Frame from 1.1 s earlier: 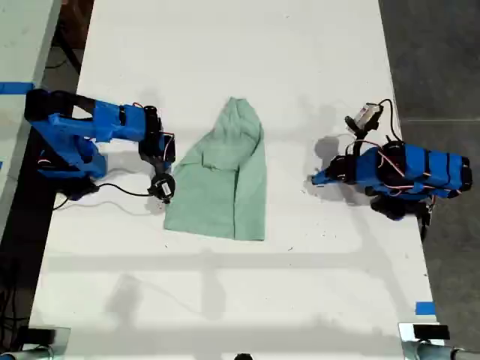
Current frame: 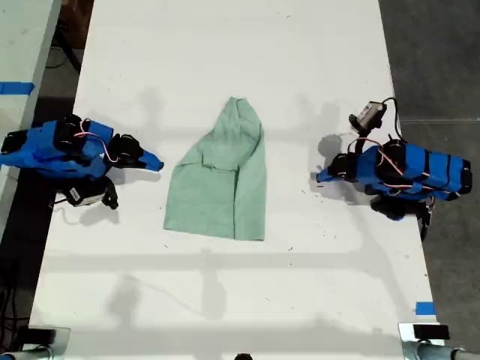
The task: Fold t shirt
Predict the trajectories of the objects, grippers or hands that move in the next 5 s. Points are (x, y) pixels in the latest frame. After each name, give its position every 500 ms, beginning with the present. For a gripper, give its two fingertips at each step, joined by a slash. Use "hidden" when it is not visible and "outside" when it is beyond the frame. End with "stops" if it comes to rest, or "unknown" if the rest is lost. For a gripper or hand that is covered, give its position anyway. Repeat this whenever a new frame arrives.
green t-shirt: (221, 179) (220, 180) (219, 180) (221, 179) (227, 176) (231, 174) stops
robot's left gripper: (162, 167)/(162, 167) (165, 188)/(176, 188) (174, 193)/(181, 193) (185, 187)/(186, 187) (229, 188)/(229, 188) (239, 185)/(249, 187) (196, 146)/(196, 146) (171, 151)/(171, 151) (172, 158)/(172, 158) stops

